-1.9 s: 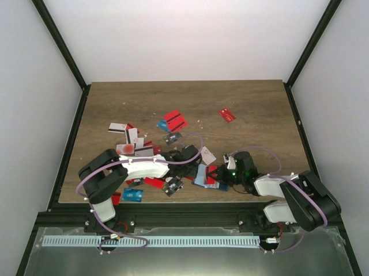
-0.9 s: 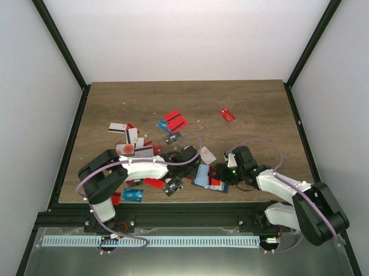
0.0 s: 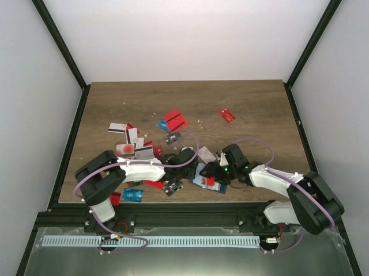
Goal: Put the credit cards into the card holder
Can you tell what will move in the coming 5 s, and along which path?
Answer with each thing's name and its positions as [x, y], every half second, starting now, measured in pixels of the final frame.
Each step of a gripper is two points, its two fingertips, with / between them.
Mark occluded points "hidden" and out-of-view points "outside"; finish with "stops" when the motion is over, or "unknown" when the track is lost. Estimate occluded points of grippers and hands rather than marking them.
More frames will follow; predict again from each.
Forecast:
blue card holder: [209, 179] [208, 181] [208, 183] [207, 183] [206, 183] [206, 183] [205, 183] [205, 182] stops
red card with black stripe: [209, 177] [208, 178] [205, 180] [205, 181] [205, 181] [204, 181] [203, 180] [203, 179] [201, 180] stops
robot's left gripper: [191, 170]/[192, 170] [191, 171]/[191, 171] [188, 172]/[189, 172] [188, 173]/[188, 173] [186, 174]/[186, 174] [186, 174]/[186, 174] [186, 174]/[186, 174] [186, 174]/[186, 174] [176, 175]/[182, 176] [178, 177]/[182, 178] [185, 183]/[186, 183]
robot's right gripper: [200, 174]/[210, 178] [195, 177]/[208, 181] [192, 178]/[207, 183] [193, 185]/[210, 188] [202, 189]/[217, 191] [211, 188]/[218, 188] [210, 188]/[216, 188] [202, 188]/[210, 188] [202, 188]/[211, 188] [204, 187]/[213, 186] [206, 184]/[213, 183]

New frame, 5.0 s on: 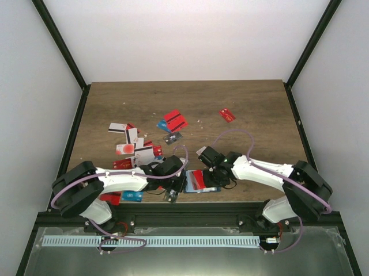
red card with black stripe: [198, 179] [199, 179] [197, 178] [195, 178] [192, 178] [191, 178] stops
robot's left gripper: [185, 183]/[186, 183] [187, 182]/[187, 182] [182, 180]/[183, 181] [183, 181]/[183, 181] [183, 181]/[183, 181] [182, 180]/[183, 181] [176, 177]/[181, 178] [180, 178]/[185, 179] [182, 174]/[188, 175] [181, 176]/[186, 177] [183, 177]/[189, 178]
robot's right gripper: [206, 184]/[213, 183] [205, 185]/[212, 184] [204, 183]/[211, 182] [204, 182]/[210, 181] [199, 183]/[204, 182] [198, 183]/[204, 182] [197, 178]/[202, 177] [190, 175]/[194, 174] [195, 178]/[197, 178] stops

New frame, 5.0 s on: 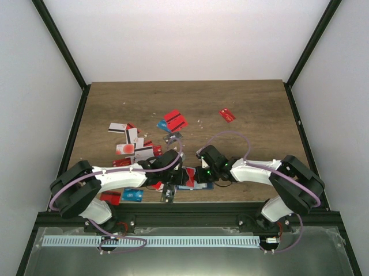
robot's left gripper: [183, 177]/[188, 178] [187, 175]/[192, 175] [192, 173]/[198, 174] [202, 174]/[207, 175] [206, 179]/[209, 180] [201, 174]/[208, 176] [170, 184]/[178, 185] [153, 200]/[162, 199] [158, 200]/[167, 198] [158, 203]/[166, 200] [157, 207]/[165, 204]
robot's right gripper: [194, 178]/[195, 178] [198, 178]/[199, 178] [201, 175]/[204, 174] [210, 170]/[214, 170] [217, 157]/[222, 158] [204, 165]/[207, 166] [187, 180]/[191, 180] [178, 186]/[182, 186] [163, 180]/[167, 179] [165, 184]/[168, 183] [164, 187]/[167, 186]

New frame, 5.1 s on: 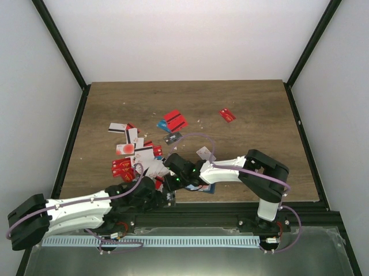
black VIP card: [169, 196] [169, 197] [169, 194] [164, 188] [166, 174] [182, 163] [190, 164] [193, 170] [198, 180] [200, 186] [199, 184]
robot's left gripper: [159, 206]/[167, 203] [166, 206]/[173, 203] [169, 203]/[170, 203] [164, 194]/[164, 193] [166, 177]/[166, 177] [183, 173]/[183, 173] [188, 174]/[189, 174] [180, 169]/[187, 172] [167, 166]/[177, 168] [176, 167]/[184, 170] [178, 167]/[184, 169]
robot's right gripper: [164, 187]/[167, 186] [164, 187]/[167, 186] [164, 186]/[167, 185] [161, 181]/[168, 179] [182, 154]/[192, 154] [191, 168]/[196, 167] [192, 168]/[192, 168] [196, 171]/[196, 171] [200, 181]/[200, 181] [201, 189]/[201, 189] [200, 187]/[200, 187]

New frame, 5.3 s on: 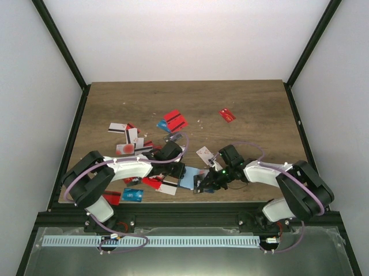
blue card holder: [197, 180] [197, 180] [199, 179] [199, 178] [201, 178] stops
robot's right gripper: [200, 186]/[200, 186] [198, 183]/[198, 183] [196, 179]/[196, 179] [194, 180]/[194, 180] [192, 179]/[194, 181] [191, 175]/[200, 179] [194, 176]/[205, 179] [190, 176]/[200, 178] [189, 177]/[201, 178] [187, 172]/[202, 173] [194, 174]/[199, 174]

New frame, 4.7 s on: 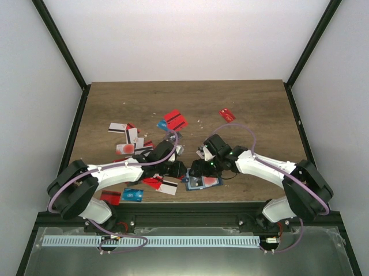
robot's left gripper: [183, 170]/[187, 171] [186, 171]/[190, 172] [186, 171]/[190, 172] [186, 172]/[190, 173] [186, 173]/[190, 174] [188, 172]/[192, 173] [193, 169]/[197, 170] [199, 168]/[203, 169] [209, 171]/[212, 172] [217, 178]/[221, 179] [204, 173]/[210, 175]
robot's right gripper: [189, 174]/[202, 174] [198, 175]/[200, 175] [201, 175]/[201, 175] [201, 177]/[201, 177] [200, 177]/[200, 177] [200, 177]/[200, 177] [202, 176]/[204, 176] [210, 165]/[214, 166] [213, 161]/[218, 162] [217, 159]/[223, 160] [203, 161]/[209, 161]

